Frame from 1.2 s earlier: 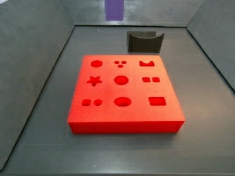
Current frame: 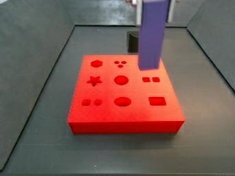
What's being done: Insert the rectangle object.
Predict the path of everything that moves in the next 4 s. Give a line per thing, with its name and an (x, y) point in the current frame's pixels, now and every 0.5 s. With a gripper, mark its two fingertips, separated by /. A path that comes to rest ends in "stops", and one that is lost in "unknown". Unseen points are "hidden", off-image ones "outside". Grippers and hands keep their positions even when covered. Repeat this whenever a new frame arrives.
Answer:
purple rectangular block: (151, 34) (165, 55) (173, 68) (170, 76) (169, 78) (165, 82) (163, 85) (161, 90) (160, 95)
gripper: (164, 19)/(138, 22) (177, 45)/(151, 48) (184, 59)/(160, 61) (181, 69)/(160, 70) (180, 70)/(158, 70) (176, 73)/(155, 74) (172, 78)/(152, 79) (172, 84)/(153, 84) (167, 93)/(149, 92)

